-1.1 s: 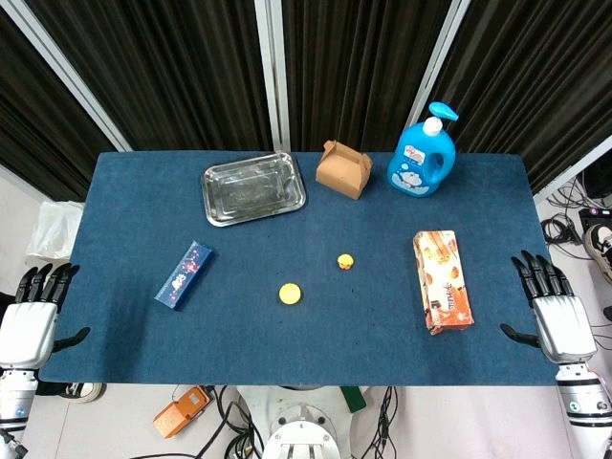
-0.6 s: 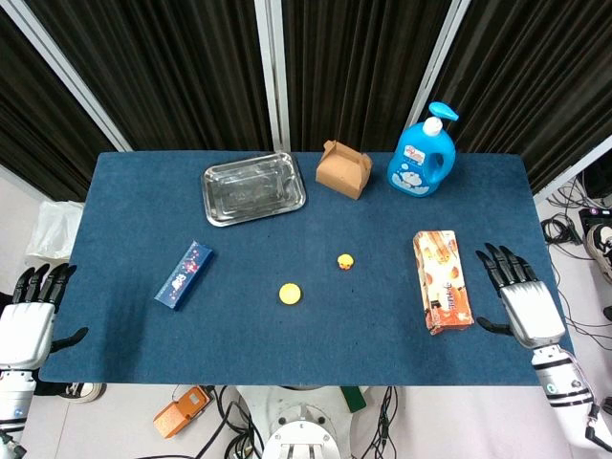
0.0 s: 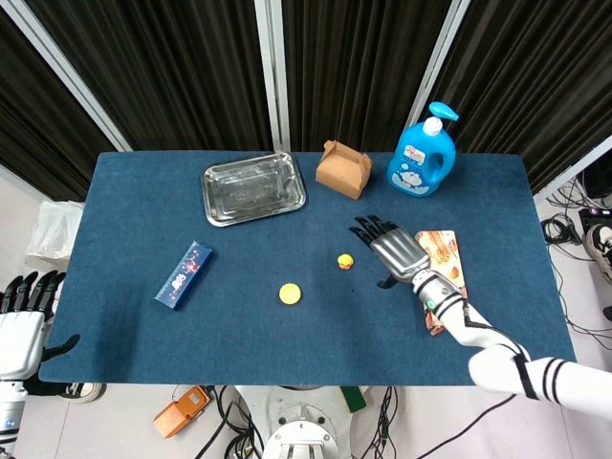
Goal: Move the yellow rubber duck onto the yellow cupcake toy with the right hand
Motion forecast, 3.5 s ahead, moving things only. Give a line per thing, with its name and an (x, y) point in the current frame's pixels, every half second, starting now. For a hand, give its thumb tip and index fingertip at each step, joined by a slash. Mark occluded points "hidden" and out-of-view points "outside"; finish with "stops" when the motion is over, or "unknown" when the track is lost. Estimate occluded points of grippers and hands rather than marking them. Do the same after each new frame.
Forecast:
yellow rubber duck: (345, 261) (345, 261) (344, 260) (327, 266) (299, 284) (288, 291) stops
left robot hand: (78, 336)/(65, 273) (75, 338)/(60, 274) (71, 339)/(56, 277) (72, 339)/(56, 277) (71, 340)/(56, 277) (68, 343)/(51, 281) (69, 341)/(53, 279) (74, 333)/(60, 271)
right robot hand: (378, 284)/(350, 229) (348, 277)/(333, 245) (346, 270)/(338, 251) (329, 275)/(321, 259) (303, 292)/(293, 275) (292, 299)/(281, 283) (323, 285)/(310, 258) (379, 260)/(362, 213)

